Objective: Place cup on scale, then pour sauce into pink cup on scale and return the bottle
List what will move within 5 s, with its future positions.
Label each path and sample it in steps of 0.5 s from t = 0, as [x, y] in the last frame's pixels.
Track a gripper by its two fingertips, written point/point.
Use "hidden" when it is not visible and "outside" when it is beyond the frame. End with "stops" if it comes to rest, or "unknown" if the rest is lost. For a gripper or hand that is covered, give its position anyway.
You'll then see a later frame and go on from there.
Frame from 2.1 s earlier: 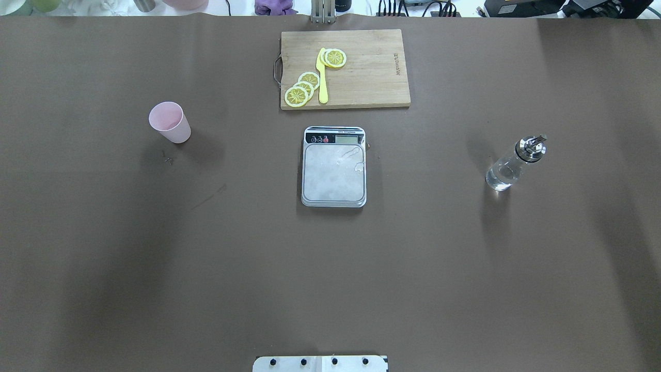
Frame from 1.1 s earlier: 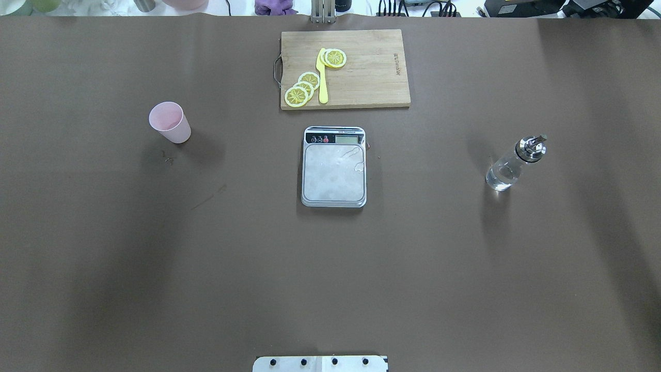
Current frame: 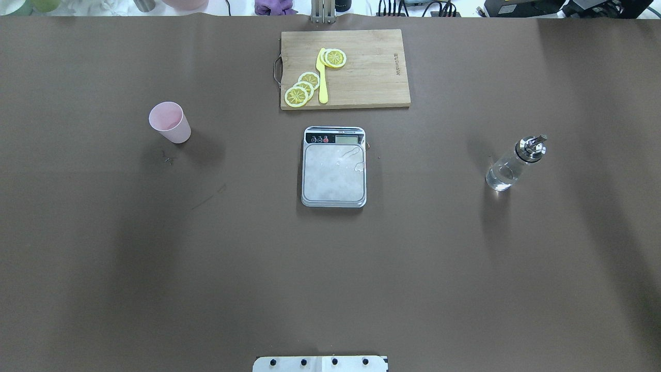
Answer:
pink plastic cup: [169, 122] [169, 122] [169, 122] [169, 122] [169, 122] [176, 121] [203, 111] [255, 129] [309, 148] [328, 155] [338, 154]
robot's left gripper: outside outside [58, 93]/[98, 93] [121, 108]/[154, 109] [145, 117]/[166, 118] [160, 118]/[161, 118] [181, 108]/[182, 108] [245, 129]/[246, 129] [291, 146]/[292, 146] [311, 155]/[312, 155] [321, 154]/[322, 154]

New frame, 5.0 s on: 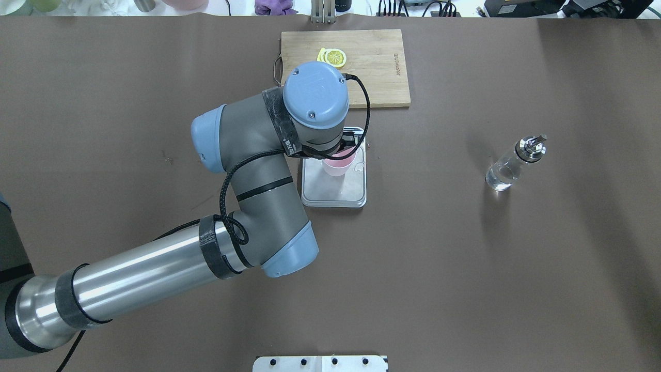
robot's left gripper: [321, 154]/[322, 154] [326, 154]/[327, 153] [315, 153]/[337, 152] [267, 130]/[310, 133] [158, 102]/[202, 116] [5, 78]/[46, 98] outside outside stops
robot's right gripper: outside outside outside outside outside outside outside outside [633, 149]/[660, 126] [603, 167]/[622, 140] [578, 174]/[591, 144]

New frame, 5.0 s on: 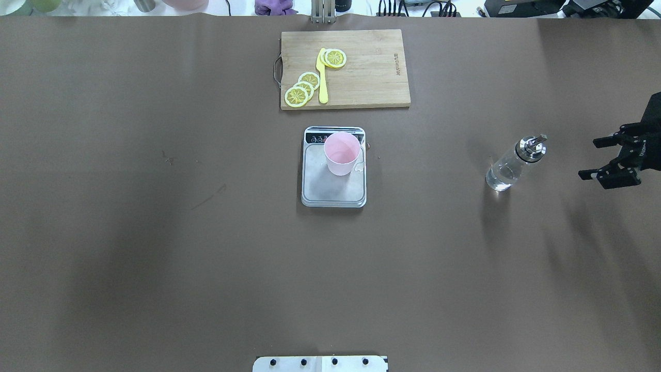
clear glass bottle with metal spout: [514, 163] [514, 163] [514, 163] [514, 163] [514, 163] [514, 163] [514, 163] [514, 163] [514, 163] [513, 160] [515, 145]
robot's right gripper: [580, 174]/[594, 144] [552, 174]/[563, 145] [533, 182]/[543, 152] [523, 186]/[531, 156] [513, 189]/[520, 159] [507, 187]/[515, 157] [505, 186]/[513, 156] [503, 186]/[511, 156] [500, 184]/[508, 156] [499, 184]/[506, 156] [500, 161]/[506, 140]

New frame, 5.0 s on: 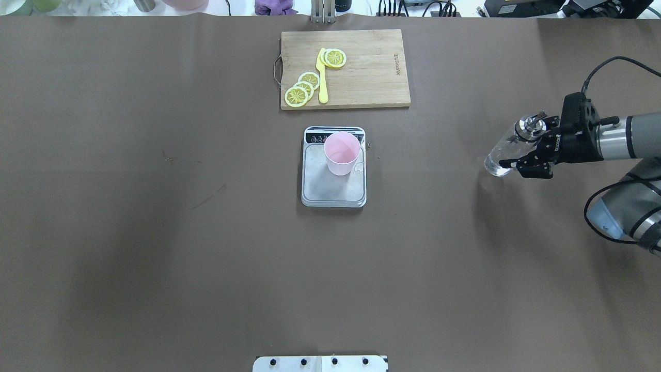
clear glass bottle with metal spout: [514, 146] [518, 136] [521, 126] [521, 116] [515, 113] [505, 114] [490, 130] [473, 150] hidden hidden hidden
robot's right gripper: [500, 164]/[506, 142] [511, 150]/[515, 129] [509, 147]/[511, 127] [507, 136]/[513, 116] [503, 131]/[511, 110] [495, 132]/[505, 110] [482, 154]/[495, 129] [467, 170]/[479, 142] [458, 179]/[468, 150] [442, 176]/[451, 148] [432, 171]/[441, 143]

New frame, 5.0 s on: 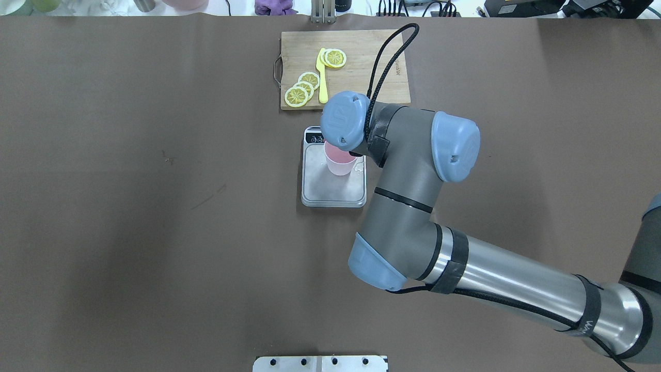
robot's right gripper: [433, 172]/[441, 143] [429, 169]/[437, 141] [435, 171]/[442, 141] [436, 173]/[443, 143] [440, 173]/[445, 142] [439, 173]/[444, 142] [438, 172]/[444, 141] [436, 171]/[442, 140] [425, 164]/[432, 133] [432, 157]/[442, 126] [453, 148]/[467, 119]

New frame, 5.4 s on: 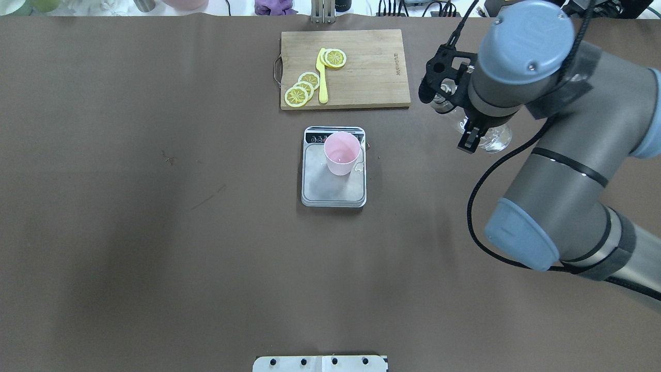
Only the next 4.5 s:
clear glass bottle with metal spout: [473, 119] [496, 98] [513, 84] [521, 87] [521, 103] [520, 119] [507, 136] [499, 153] stops
robot's right gripper: [468, 140]/[483, 111] [489, 122]/[504, 93] [504, 110]/[518, 82] [504, 108]/[517, 81] [505, 117]/[517, 94] [501, 137]/[511, 116] [489, 153]/[498, 132] [483, 166]/[492, 146] [481, 168]/[490, 148] [481, 171]/[493, 145]

